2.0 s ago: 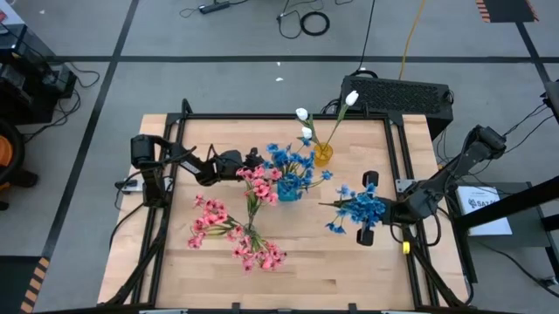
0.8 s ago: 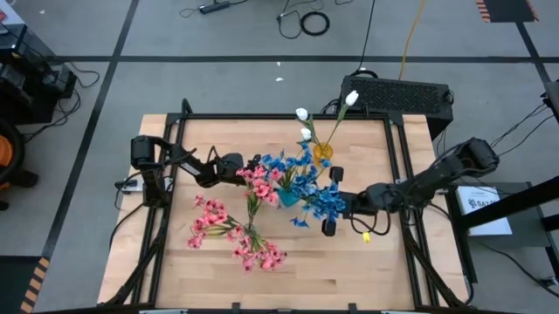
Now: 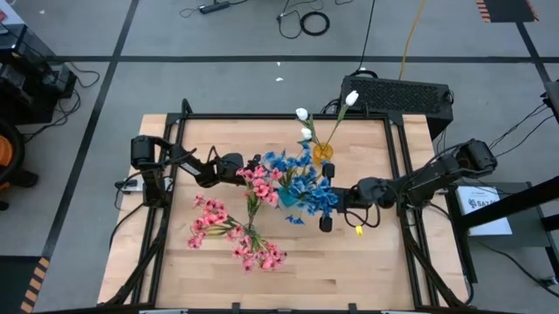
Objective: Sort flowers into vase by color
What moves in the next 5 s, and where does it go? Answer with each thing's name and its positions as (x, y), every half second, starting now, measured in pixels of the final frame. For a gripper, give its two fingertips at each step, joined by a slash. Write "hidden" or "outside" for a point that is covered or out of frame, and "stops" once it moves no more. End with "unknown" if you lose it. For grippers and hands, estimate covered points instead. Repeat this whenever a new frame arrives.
blue flower bunch: (312, 198) (311, 198) (309, 198) (310, 197) (311, 197) (312, 202) (314, 210) (324, 205) (331, 198) stops
robot's right gripper: (296, 195)/(296, 195) (295, 193)/(295, 193) (295, 199)/(296, 190) (302, 208)/(303, 191) (311, 206)/(311, 186) (311, 208)/(311, 184) (328, 208)/(327, 184) (336, 191)/(339, 167) (359, 211)/(362, 196) (351, 237)/(354, 228) (317, 215)/(327, 204)

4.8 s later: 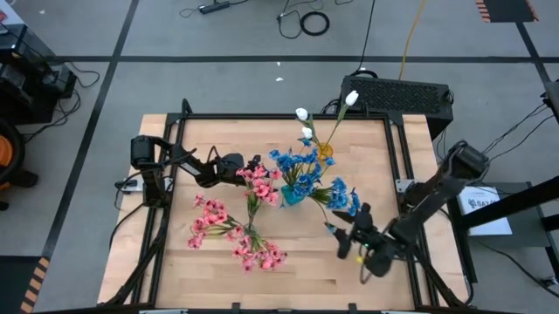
blue flower bunch: (332, 198) (333, 198) (331, 197) (332, 194) (328, 190) (321, 185) (317, 183) stops
robot's right gripper: (327, 225)/(333, 215) (318, 207)/(329, 197) (313, 203)/(323, 195) (312, 198)/(316, 195) (311, 195)/(311, 195) (306, 195)/(306, 195) (301, 197)/(301, 197) (310, 216)/(315, 207) (315, 199)/(319, 195) (309, 196)/(310, 195) (305, 196)/(306, 196)

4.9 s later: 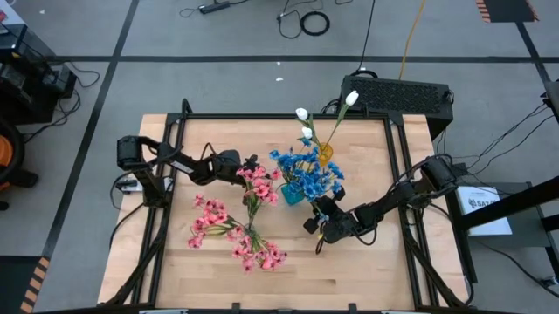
blue flower bunch: (315, 184) (311, 188) (307, 191) (304, 192) stops
robot's left gripper: (273, 180)/(272, 192) (274, 181)/(273, 193) (274, 181)/(273, 194) (274, 182)/(273, 194) (273, 186)/(271, 198) (272, 185)/(270, 197) (265, 172)/(266, 183) (255, 162)/(255, 168) (241, 157)/(241, 158) (233, 164)/(233, 165) (232, 166)/(232, 167)
robot's right gripper: (306, 196)/(306, 196) (302, 197)/(302, 197) (300, 198)/(300, 198) (297, 200)/(297, 200) (298, 193)/(298, 193) (297, 193)/(297, 193) (312, 198)/(312, 198) (339, 202)/(339, 202) (357, 185)/(357, 185) (351, 191)/(351, 191) (348, 192)/(348, 192)

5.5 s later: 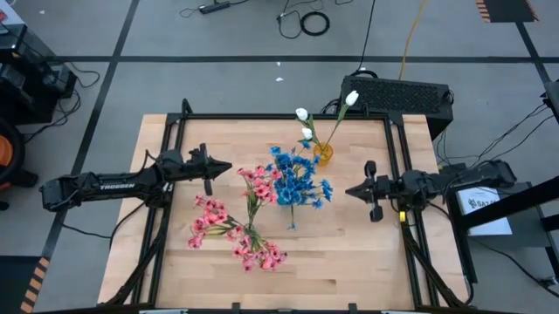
robot's left gripper: (232, 165)/(232, 167) (231, 160)/(231, 161) (227, 162)/(227, 163) (225, 165)/(225, 166) (223, 171)/(223, 173) (219, 173)/(219, 174) stops
robot's right gripper: (345, 191)/(345, 191) (345, 191)/(345, 191) (344, 189)/(344, 189) (344, 189)/(344, 189) (344, 188)/(344, 188) (344, 187)/(344, 187) (350, 180)/(350, 180) (352, 175)/(352, 175) (350, 181)/(350, 181) stops

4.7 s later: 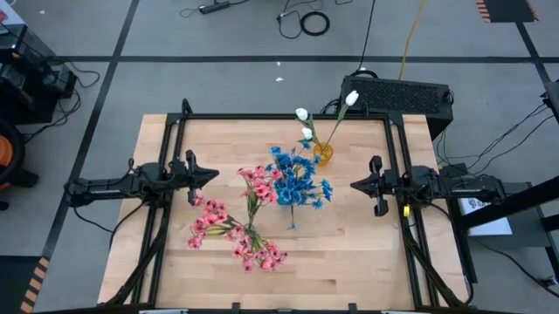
robot's left gripper: (219, 174)/(220, 175) (220, 180)/(220, 181) (220, 178)/(220, 179) (220, 184)/(220, 184) (219, 189)/(219, 189) stops

